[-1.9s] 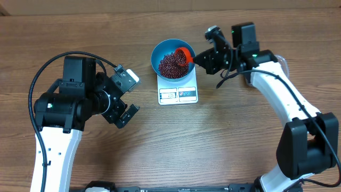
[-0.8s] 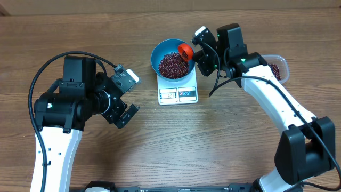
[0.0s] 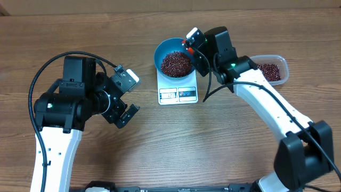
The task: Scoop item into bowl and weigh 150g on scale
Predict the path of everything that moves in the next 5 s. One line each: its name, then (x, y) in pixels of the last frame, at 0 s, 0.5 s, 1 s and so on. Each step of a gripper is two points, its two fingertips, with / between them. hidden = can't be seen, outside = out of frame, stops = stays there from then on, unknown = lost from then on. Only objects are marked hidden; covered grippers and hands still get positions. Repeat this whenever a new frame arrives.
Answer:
red measuring scoop: (189, 47) (214, 18) (265, 48) hidden hidden (258, 69) (263, 73) (268, 72) (271, 70) (270, 68) (266, 62)
robot's right gripper: (198, 53)/(198, 53) (223, 35)/(223, 35) (268, 58)/(268, 58) (264, 70)/(264, 70) (255, 75)/(255, 75) (257, 75)/(257, 75) (268, 75)/(268, 75) (274, 74)/(274, 74) (281, 73)/(281, 73) (280, 73)/(280, 73) (278, 67)/(278, 67)

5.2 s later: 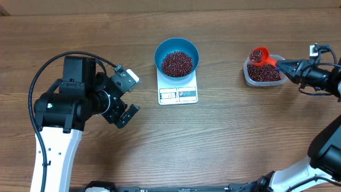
red measuring scoop: (264, 58) (237, 55) (210, 55) (194, 55) (187, 55) (188, 52) (187, 50) (185, 50) stops
robot's right gripper: (277, 64)/(277, 64) (252, 60)/(252, 60) (225, 57)/(225, 57) (203, 58)/(203, 58) (199, 57)/(199, 57) (200, 53)/(200, 53) (200, 52)/(200, 52) (197, 52)/(197, 52) stops

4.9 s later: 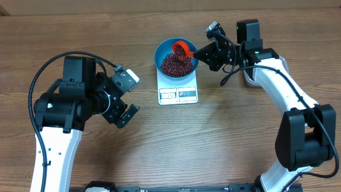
red measuring scoop: (184, 51) (183, 51) (182, 52) (182, 51) (183, 50) (183, 48) (183, 50) (190, 47) (209, 40) (228, 34) (270, 41)
robot's right gripper: (196, 54)/(196, 54) (195, 54)/(195, 54) (194, 54)/(194, 54) (193, 54)/(193, 54) (195, 52)/(195, 52) (195, 52)/(195, 52) (195, 53)/(195, 53) (195, 53)/(195, 53) (194, 49)/(194, 49) (222, 40)/(222, 40) (285, 46)/(285, 46)

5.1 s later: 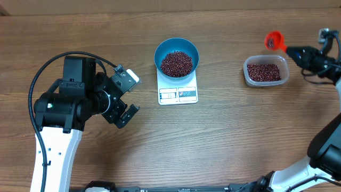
red measuring scoop: (278, 43) (274, 55) (271, 68) (269, 62) (267, 55) (261, 47) (223, 41) (197, 51) (190, 52) (187, 52) (187, 52)
robot's right gripper: (288, 51)/(288, 51) (281, 69)/(281, 69) (280, 70)/(280, 70) (287, 62)/(287, 62) (275, 62)/(275, 62) (266, 53)/(266, 53) (231, 46)/(231, 46) (206, 56)/(206, 56) (198, 56)/(198, 56) (195, 55)/(195, 55) (195, 55)/(195, 55)

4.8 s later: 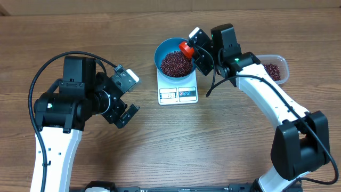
red measuring scoop: (188, 51) (185, 55) (182, 60) (180, 61) (181, 58) (180, 55) stops
robot's right gripper: (195, 55)/(195, 55) (192, 59)/(192, 59) (188, 65)/(188, 65) (185, 64)/(185, 64) (190, 59)/(190, 59) stops

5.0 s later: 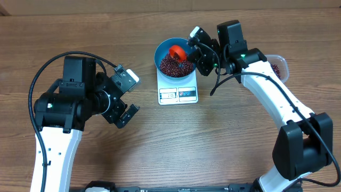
robot's right gripper: (189, 57)/(189, 57) (191, 56)/(191, 56) (191, 56)/(191, 56) (191, 55)/(191, 55) (193, 55)/(193, 55) (190, 54)/(190, 54) (190, 55)/(190, 55) (192, 53)/(192, 53) (196, 52)/(196, 52) (194, 53)/(194, 53) (192, 53)/(192, 53)

